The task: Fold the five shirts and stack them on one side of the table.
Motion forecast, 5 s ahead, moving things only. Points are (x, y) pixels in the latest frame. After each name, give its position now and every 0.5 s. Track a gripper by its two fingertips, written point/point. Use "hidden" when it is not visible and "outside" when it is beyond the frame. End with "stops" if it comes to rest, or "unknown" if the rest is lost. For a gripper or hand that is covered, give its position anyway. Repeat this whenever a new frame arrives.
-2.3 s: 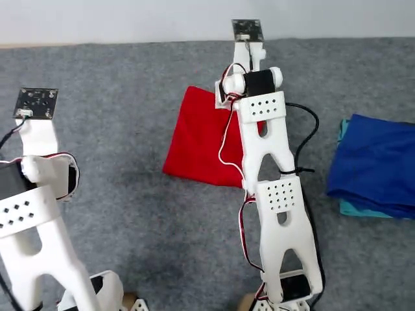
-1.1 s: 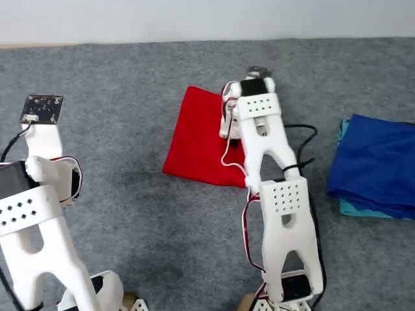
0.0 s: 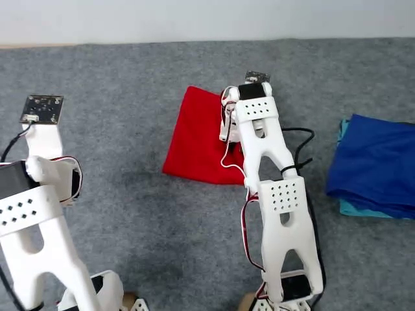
red folded shirt: (217, 137) (253, 137) (290, 136) (329, 137) (363, 149) (383, 153) (378, 151) (364, 143) (368, 146) (381, 166) (381, 168)
right gripper: (243, 151)/(250, 150) (279, 144)/(285, 145) (315, 138)/(321, 139) (353, 133)/(359, 135) (388, 148)/(392, 151) outside outside outside (387, 123)/(392, 126) outside outside

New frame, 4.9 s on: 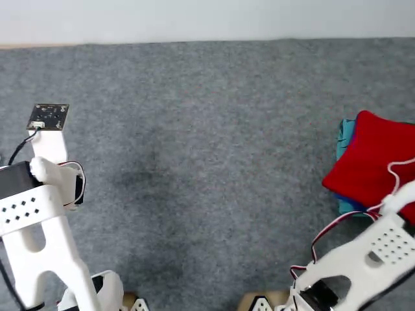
red folded shirt: (381, 168) (379, 168) (375, 172) (372, 175) (370, 174) (367, 171) (367, 171) (367, 171) (367, 171) (370, 172) (374, 173)
left gripper: (75, 203)/(62, 203) (75, 203)/(62, 203) (75, 203)/(62, 203) (75, 203)/(62, 203) (75, 203)/(62, 203) (75, 203)/(62, 203) (75, 203)/(62, 203) (73, 198)/(60, 198) (71, 192)/(58, 192) stops
right gripper: outside (403, 161)/(412, 167) (383, 162)/(391, 167) (362, 163)/(369, 167) (354, 155)/(361, 158) (354, 141)/(361, 143) (361, 128)/(367, 130) (364, 116)/(370, 119) (364, 140)/(370, 143) (370, 188)/(375, 191) (382, 207)/(388, 210)

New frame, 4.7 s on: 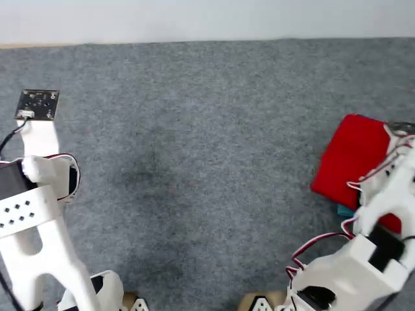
white shirt: hidden hidden hidden hidden hidden hidden hidden (55, 170) (167, 173) (188, 189) (188, 189)
left gripper: (70, 190)/(57, 190) (70, 190)/(57, 190) (70, 190)/(57, 190) outside outside outside outside (51, 149)/(47, 147) (162, 153)/(147, 148) (185, 151)/(142, 142) (182, 139)/(150, 133)
right gripper: (374, 206)/(379, 209) (388, 207)/(393, 211) (375, 188)/(380, 191) (368, 216)/(374, 219) (376, 228)/(382, 230) (381, 232)/(387, 234) (379, 235)/(385, 236) (375, 240)/(381, 240) stops

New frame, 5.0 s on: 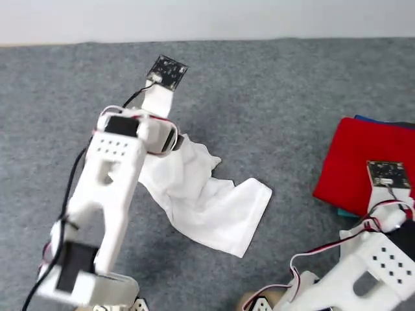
white shirt: (188, 189) (188, 189) (186, 180) (177, 166) (165, 175) (156, 187) (156, 188) (157, 189) stops
left gripper: (182, 139)/(150, 133) (171, 143)/(160, 140) (149, 115)/(144, 113) (98, 97)/(94, 95) (54, 146)/(49, 144) (46, 198)/(42, 196) (51, 204)/(47, 203) (54, 206)/(49, 206) (54, 207)/(50, 207) (54, 207)/(50, 207) (53, 203)/(49, 202)
right gripper: (375, 240)/(381, 240) (375, 240)/(381, 240) (375, 240)/(381, 240) (375, 240)/(381, 240) (375, 240)/(381, 240) (333, 236)/(344, 230) (251, 232)/(268, 215) (204, 236)/(218, 216) (190, 235)/(201, 218) (199, 232)/(206, 223) (208, 222)/(211, 217)

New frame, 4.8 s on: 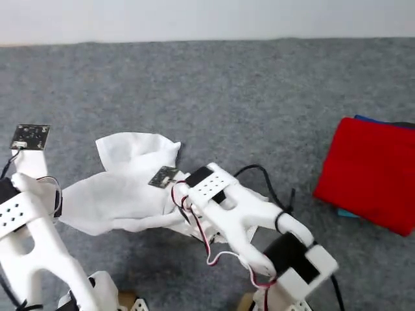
white shirt: (158, 190) (161, 192) (165, 194) (175, 194) (213, 182) (245, 173) (254, 178) (264, 182) (263, 186) (261, 188) (261, 188)
left gripper: (54, 207)/(50, 207) (52, 196)/(47, 195) (49, 184)/(43, 184) (42, 167)/(37, 168) (19, 129)/(16, 134) (13, 106)/(11, 113) (76, 145)/(65, 142) (140, 185)/(119, 170) (192, 199)/(175, 179) (235, 207)/(224, 182) (252, 211)/(246, 182)
right gripper: (205, 230)/(208, 225) (213, 210)/(216, 205) (220, 190)/(224, 185) (237, 169)/(241, 164) (290, 143)/(296, 139) (335, 126)/(342, 121) (345, 138)/(352, 134) (355, 150)/(362, 147) (380, 188)/(390, 187) (403, 224)/(414, 224) outside

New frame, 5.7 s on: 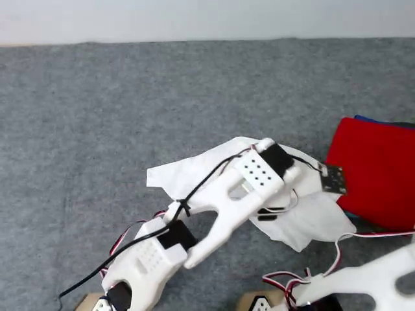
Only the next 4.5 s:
white shirt: (261, 188) (261, 188) (259, 185) (254, 177) (244, 170) (230, 167) (233, 171) stops
left gripper: (276, 217)/(277, 183) (276, 205)/(276, 189) (268, 188)/(267, 182) (247, 161)/(245, 156) (208, 141)/(205, 136) (155, 138)/(150, 133) (157, 164)/(146, 154) (155, 170)/(132, 154) (151, 170)/(135, 157) (148, 165)/(140, 156)

